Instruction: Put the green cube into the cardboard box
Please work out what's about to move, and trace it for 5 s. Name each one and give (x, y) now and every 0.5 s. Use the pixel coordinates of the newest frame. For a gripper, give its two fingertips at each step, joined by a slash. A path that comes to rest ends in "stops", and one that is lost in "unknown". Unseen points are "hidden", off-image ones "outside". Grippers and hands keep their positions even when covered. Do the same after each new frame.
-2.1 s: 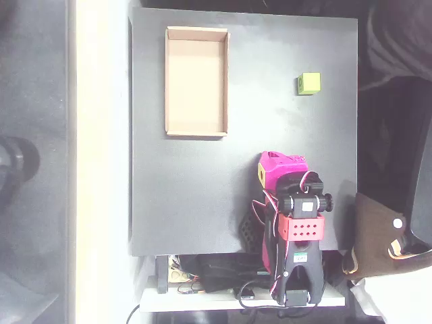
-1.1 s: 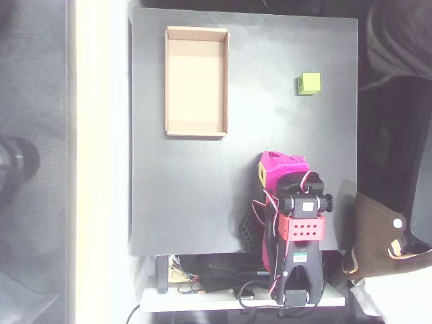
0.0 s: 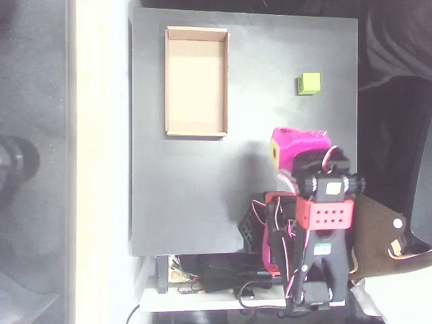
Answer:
gripper: (279, 130)/(279, 130) (294, 79)/(294, 79) (309, 51)/(309, 51) (348, 59)/(348, 59) (351, 61)/(358, 63) (336, 67)/(358, 76) (303, 70)/(325, 74) (300, 71)/(332, 78) (295, 85)/(326, 92) (293, 88)/(323, 95) (295, 78)/(324, 84)

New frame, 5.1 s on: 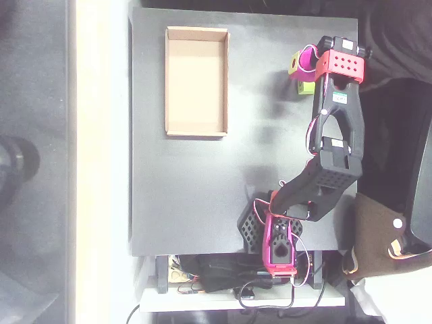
green cube: (309, 84) (304, 84) hidden hidden hidden hidden (234, 42) hidden hidden hidden hidden
gripper: (295, 77)/(322, 84) (296, 78)/(307, 81) (303, 65)/(315, 68) (324, 38)/(339, 42) (333, 23)/(349, 26) (273, 21)/(291, 20) (213, 40)/(229, 34) (199, 60)/(212, 54) (200, 73)/(212, 68) (194, 72)/(205, 67) (192, 73)/(203, 68)

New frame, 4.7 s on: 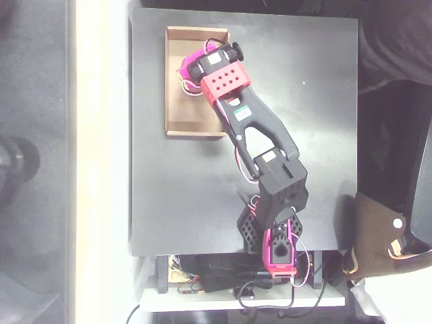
gripper: (191, 73)/(202, 68) (192, 73)/(204, 67) (192, 73)/(212, 63) (189, 58)/(210, 47) (198, 25)/(225, 14) (254, 1)/outside outside (302, 42)/(331, 44) (294, 83)/(321, 84) (288, 111)/(313, 112) (283, 121)/(285, 121)

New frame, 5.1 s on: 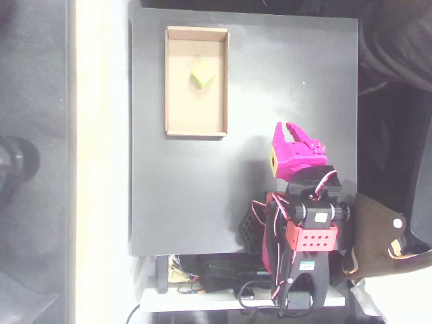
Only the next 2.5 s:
gripper: (282, 123)/(284, 123) (275, 133)/(276, 133) (272, 137)/(274, 137) (270, 147)/(271, 147) (269, 154)/(270, 154) (269, 154)/(270, 154)

